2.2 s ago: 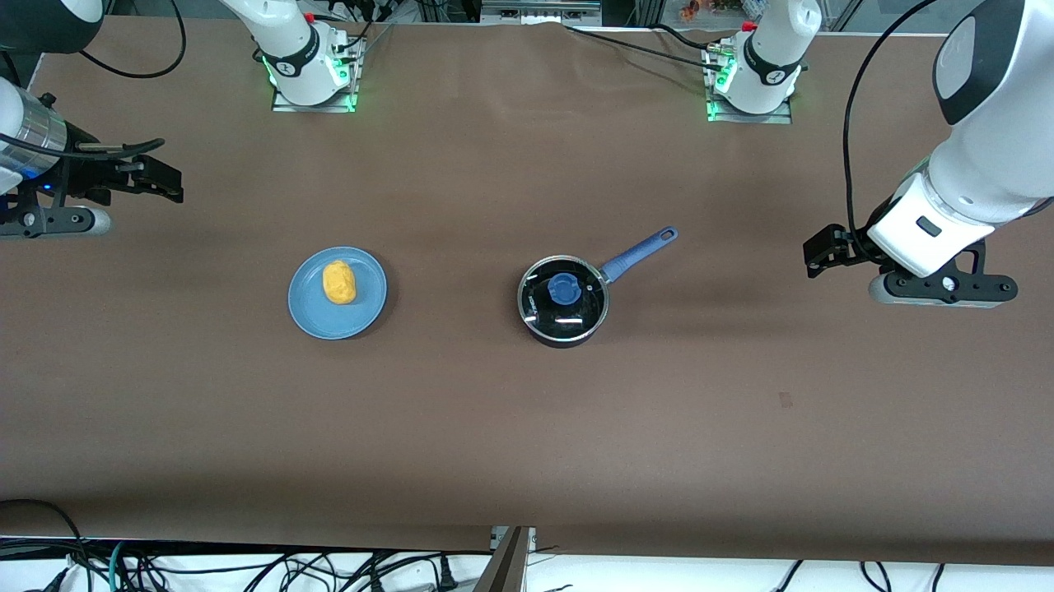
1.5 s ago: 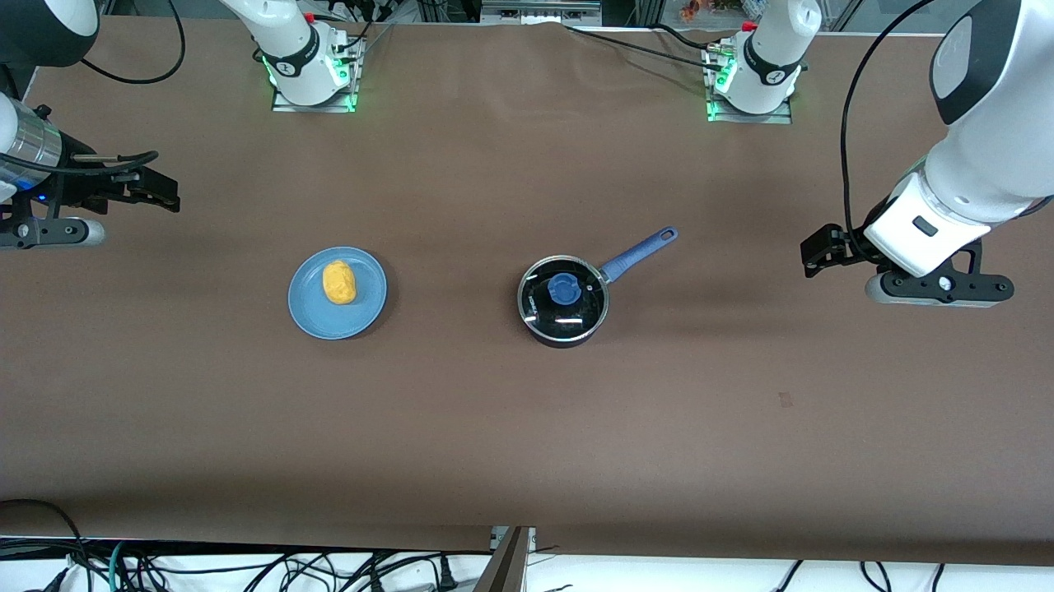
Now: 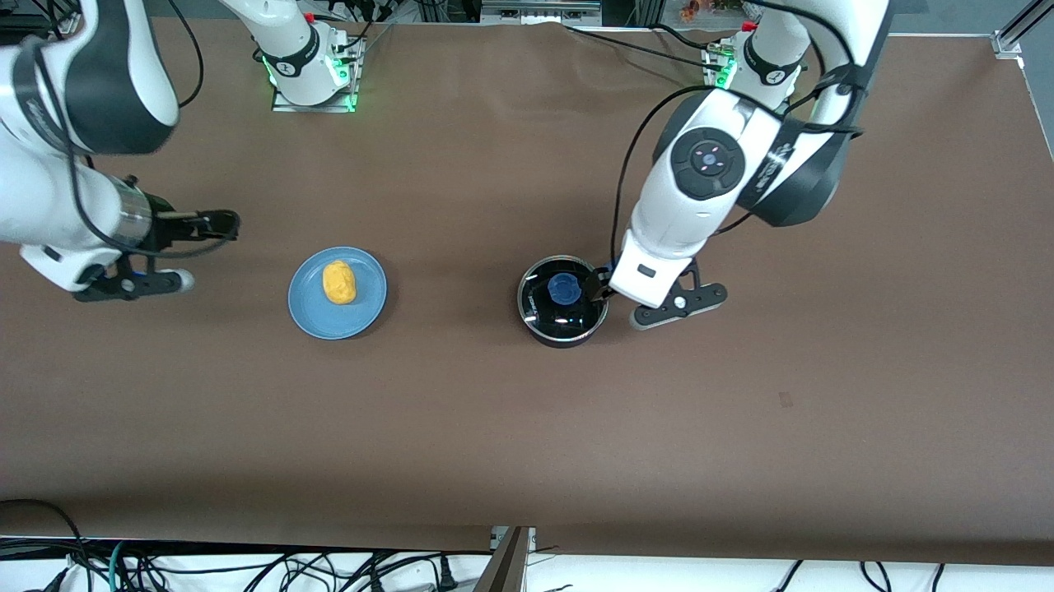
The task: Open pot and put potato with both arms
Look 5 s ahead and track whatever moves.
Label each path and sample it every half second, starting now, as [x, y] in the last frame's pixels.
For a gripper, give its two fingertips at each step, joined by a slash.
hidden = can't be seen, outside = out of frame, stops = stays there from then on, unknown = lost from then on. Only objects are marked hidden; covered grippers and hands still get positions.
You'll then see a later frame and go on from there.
yellow potato: [339, 281] [339, 281] [339, 281] [339, 281] [339, 281] [339, 281] [331, 286] [321, 291] [330, 294] [374, 291] [426, 289]
glass lid with blue knob: [562, 298] [562, 298] [562, 298] [562, 298] [562, 298] [562, 298] [564, 298] [566, 298] [589, 301] [647, 310] [703, 320]
robot's left gripper: [601, 299]/[652, 284] [571, 308]/[618, 290] [553, 304]/[598, 285] [542, 296]/[585, 278] [538, 291]/[581, 275] [538, 289]/[580, 273] [542, 290]/[581, 276] [548, 289]/[576, 279] [557, 291]/[574, 285] [592, 304]/[611, 298] [702, 307]/[723, 302]
robot's right gripper: [175, 241]/[233, 236] [234, 275]/[286, 267] [282, 296]/[328, 289] [309, 296]/[351, 288] [316, 295]/[357, 287] [325, 292]/[351, 287] [313, 296]/[340, 292] [301, 302]/[330, 298] [300, 306]/[329, 302] [325, 304]/[353, 303] [414, 293]/[442, 299]

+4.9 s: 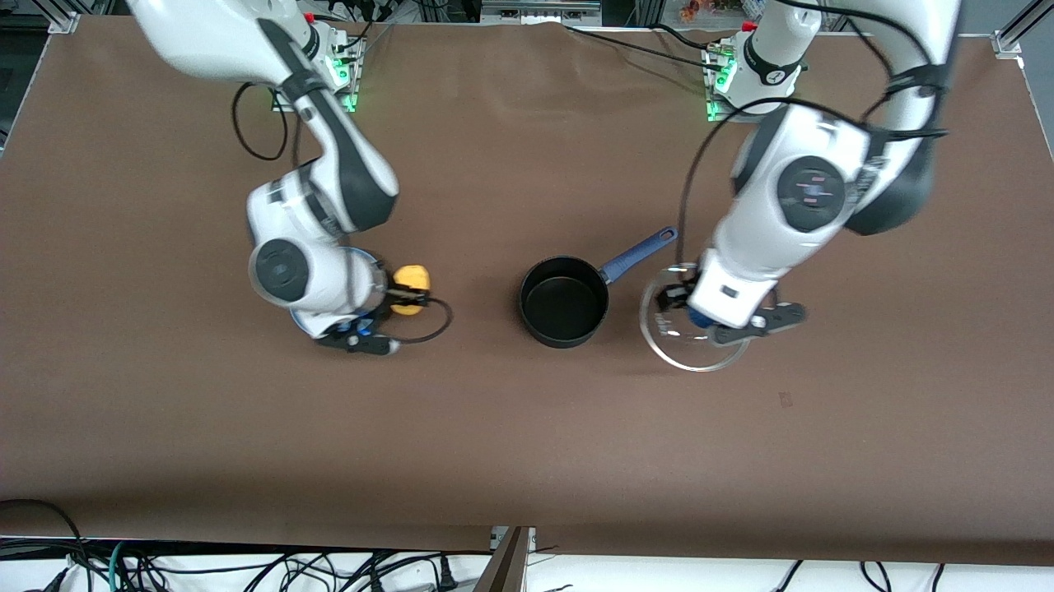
yellow potato: [410, 289] [499, 288] [555, 279] [564, 296] [573, 324] stops
glass lid with blue knob: [695, 317] [737, 331] [763, 331] [763, 327] [754, 324] stops
robot's left gripper: [682, 305]/[702, 300] [742, 317]/[762, 313] [750, 318]/[768, 316] [751, 314]/[768, 312] [741, 315]/[757, 313] [735, 316]/[767, 314] [749, 328]/[792, 325] [780, 322]/[830, 317] [821, 305]/[879, 299] [849, 288]/[908, 279] [874, 266]/[936, 256]
robot's right gripper: [396, 295]/[424, 300] [490, 291]/[515, 302] [540, 278]/[561, 293] [539, 276]/[569, 298] [474, 285]/[518, 304] [309, 305]/[364, 305] [182, 296]/[244, 288] [125, 248]/[197, 242] [137, 219]/[203, 217] stops

